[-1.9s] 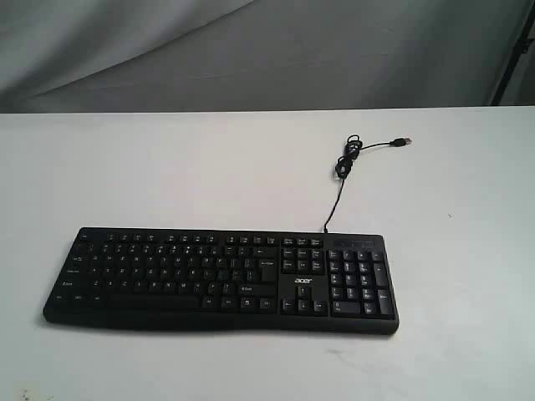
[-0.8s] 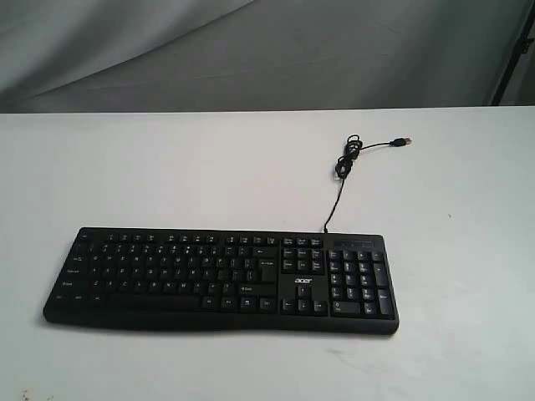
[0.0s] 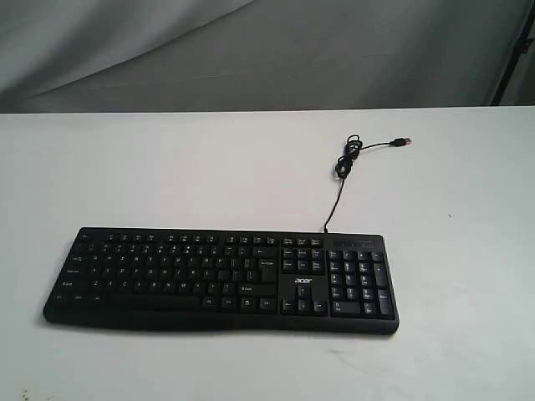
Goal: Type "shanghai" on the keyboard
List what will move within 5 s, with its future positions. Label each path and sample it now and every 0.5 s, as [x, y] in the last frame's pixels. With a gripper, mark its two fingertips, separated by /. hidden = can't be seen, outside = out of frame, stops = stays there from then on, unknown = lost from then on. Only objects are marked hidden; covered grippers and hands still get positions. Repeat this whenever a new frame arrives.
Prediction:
robot's right gripper: outside outside outside outside outside outside outside [523, 65]/[523, 65] [261, 110]/[261, 110] [133, 211]/[133, 211] [98, 248]/[98, 248]

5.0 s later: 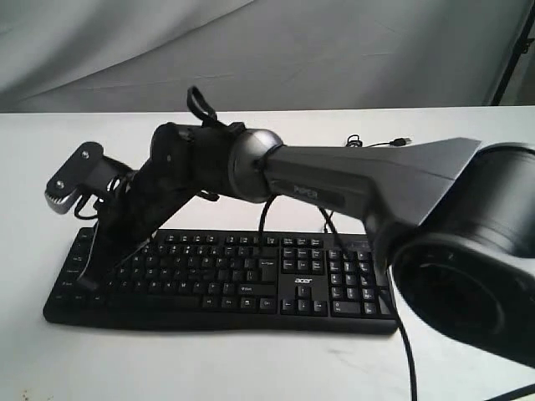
robot's right gripper: [98, 248]/[98, 248] [101, 271]/[101, 271] [100, 268]/[100, 268] [97, 248]/[97, 248] [137, 252]/[137, 252] [156, 262]/[156, 262] [157, 267]/[157, 267] [158, 269]/[158, 269] stops

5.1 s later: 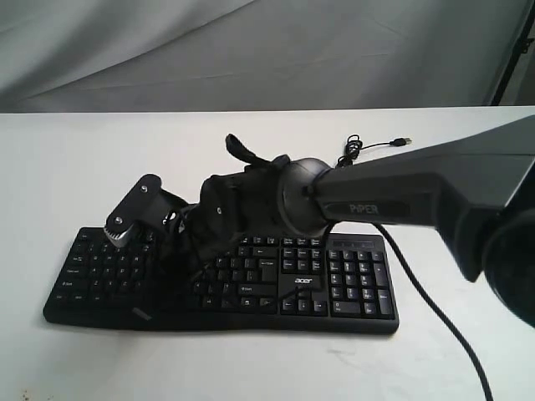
robot's right gripper: [159, 271]/[159, 271] [91, 247]/[91, 247] [86, 268]/[86, 268] [85, 266]/[85, 266] [85, 271]/[85, 271] [88, 242]/[88, 242] [133, 266]/[133, 266] [156, 284]/[156, 284] [166, 284]/[166, 284] [167, 283]/[167, 283] [161, 269]/[161, 269]

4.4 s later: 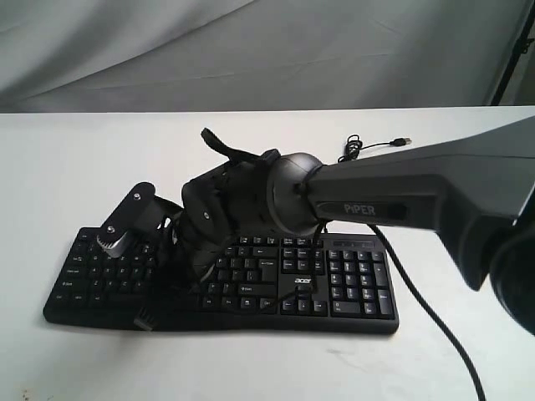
robot's right gripper: [167, 283]/[167, 283] [165, 279]/[165, 279] [142, 247]/[142, 247] [141, 265]/[141, 265] [142, 272]/[142, 272] [143, 271]/[143, 271] [145, 273]/[145, 273] [145, 257]/[145, 257] [163, 261]/[163, 261] [159, 263]/[159, 263] [160, 266]/[160, 266]

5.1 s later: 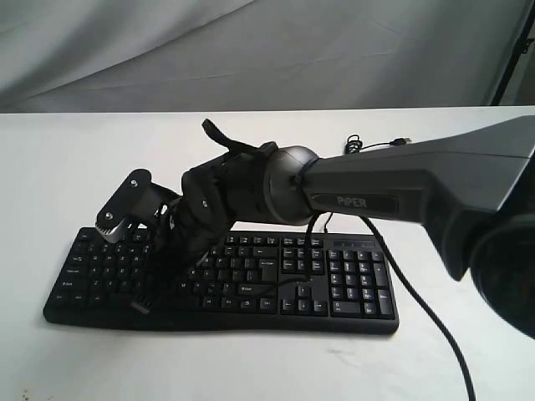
robot's right gripper: [160, 266]/[160, 266] [161, 271]/[161, 271] [104, 237]/[104, 237] [79, 259]/[79, 259] [81, 272]/[81, 272] [83, 258]/[83, 258] [119, 259]/[119, 259] [174, 260]/[174, 260] [184, 255]/[184, 255] [188, 259]/[188, 259] [189, 260]/[189, 260]

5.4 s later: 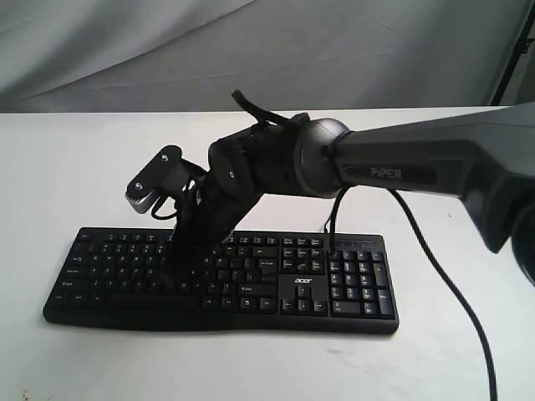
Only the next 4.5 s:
robot's right gripper: [186, 247]/[186, 247] [219, 225]/[219, 225] [302, 196]/[302, 196] [377, 104]/[377, 104] outside outside outside stops

